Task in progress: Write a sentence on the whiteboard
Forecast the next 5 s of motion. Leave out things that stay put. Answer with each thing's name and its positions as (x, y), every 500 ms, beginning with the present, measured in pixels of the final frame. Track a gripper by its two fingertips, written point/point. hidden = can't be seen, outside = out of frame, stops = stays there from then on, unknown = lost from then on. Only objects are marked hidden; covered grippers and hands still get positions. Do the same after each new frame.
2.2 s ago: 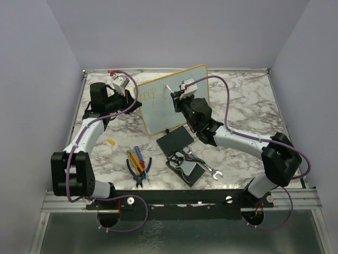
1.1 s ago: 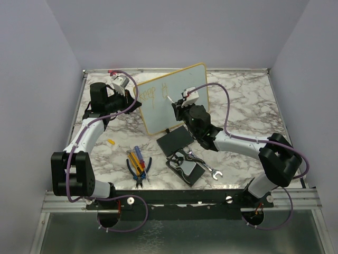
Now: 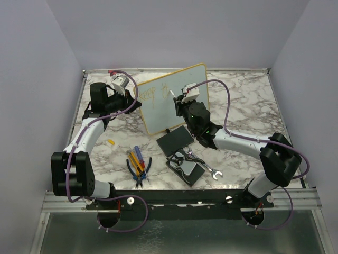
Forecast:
white marker: (176, 99) (179, 100) (181, 101) (184, 103) (181, 101) (180, 100) (181, 99) (182, 96) (182, 95) (180, 97) (180, 99)
robot's right gripper: (176, 97)/(177, 97) (177, 100)/(178, 100) (177, 101)/(178, 101) (183, 101)/(184, 101) (180, 98)/(181, 98) (179, 98)/(180, 98) (181, 97)/(182, 96) (182, 93)/(183, 93) (181, 93)/(182, 93) (179, 94)/(180, 94) (178, 99)/(179, 99)

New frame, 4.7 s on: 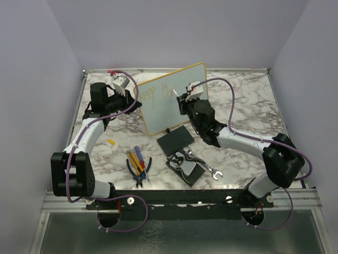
white marker: (179, 98) (180, 100) (182, 101) (184, 101) (191, 98) (193, 92) (193, 88) (192, 86) (192, 87) (191, 91) (191, 98)
robot's right gripper: (178, 97)/(179, 96) (179, 99)/(180, 99) (182, 99)/(183, 99) (185, 99)/(186, 99) (190, 97)/(191, 97) (194, 88)/(195, 88) (192, 86)/(193, 86) (192, 84)/(193, 84) (191, 85)/(192, 84) (190, 90)/(191, 90) (191, 98)/(192, 98)

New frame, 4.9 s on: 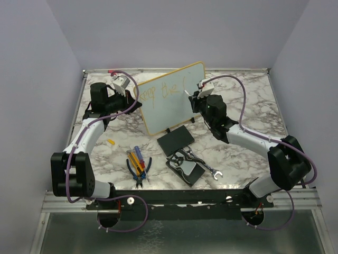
white marker: (191, 97) (193, 101) (190, 97) (189, 94) (190, 93) (192, 91) (196, 88) (200, 86) (199, 87) (197, 89) (196, 89)
robot's right gripper: (191, 96)/(191, 96) (192, 100)/(193, 99) (189, 93)/(190, 93) (188, 93)/(189, 92) (190, 91)/(190, 90) (191, 89)/(191, 89) (192, 89)/(193, 89) (200, 84)/(201, 84) (196, 89)/(197, 89) stops

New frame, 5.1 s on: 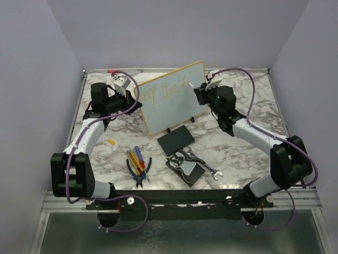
robot's right gripper: (195, 89)/(196, 89) (194, 90)/(195, 90) (195, 91)/(196, 91) (197, 91)/(198, 91) (195, 90)/(196, 89) (195, 89)/(195, 89) (193, 88)/(194, 88) (195, 88)/(196, 88) (197, 92)/(197, 91) (199, 91)/(200, 91) (202, 85)/(202, 84)

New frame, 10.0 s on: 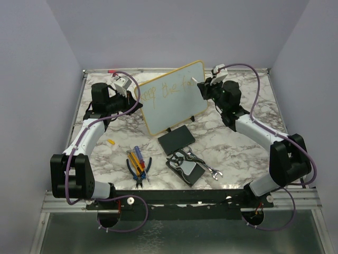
white marker: (200, 85) (202, 85) (205, 85) (206, 86) (203, 87) (202, 87) (204, 85) (205, 84) (205, 84) (204, 86) (203, 88)
robot's right gripper: (199, 83)/(200, 83) (199, 82)/(200, 82) (200, 83)/(201, 83) (206, 86)/(207, 86) (202, 86)/(203, 86) (201, 86)/(202, 85) (203, 84)/(204, 84) (205, 83)/(205, 83) (204, 80)/(204, 79) (202, 81)/(203, 81) (202, 86)/(203, 86)

